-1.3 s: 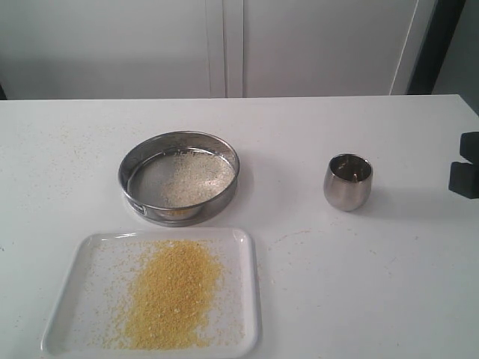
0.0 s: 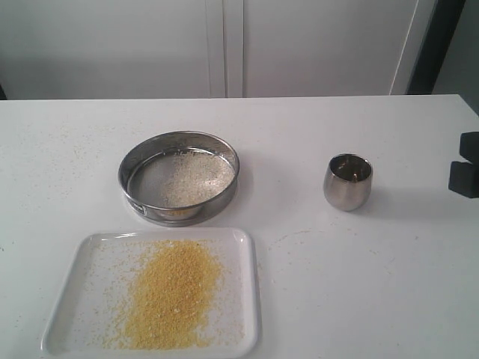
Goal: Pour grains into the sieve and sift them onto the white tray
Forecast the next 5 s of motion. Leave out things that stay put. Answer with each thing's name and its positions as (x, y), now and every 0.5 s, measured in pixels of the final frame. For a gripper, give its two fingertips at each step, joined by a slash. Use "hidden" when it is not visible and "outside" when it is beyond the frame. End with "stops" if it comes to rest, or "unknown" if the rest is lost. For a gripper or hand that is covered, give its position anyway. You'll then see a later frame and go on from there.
robot's right gripper: (463, 144)/(463, 144) (475, 140)/(475, 140) outside outside outside outside outside outside outside outside outside

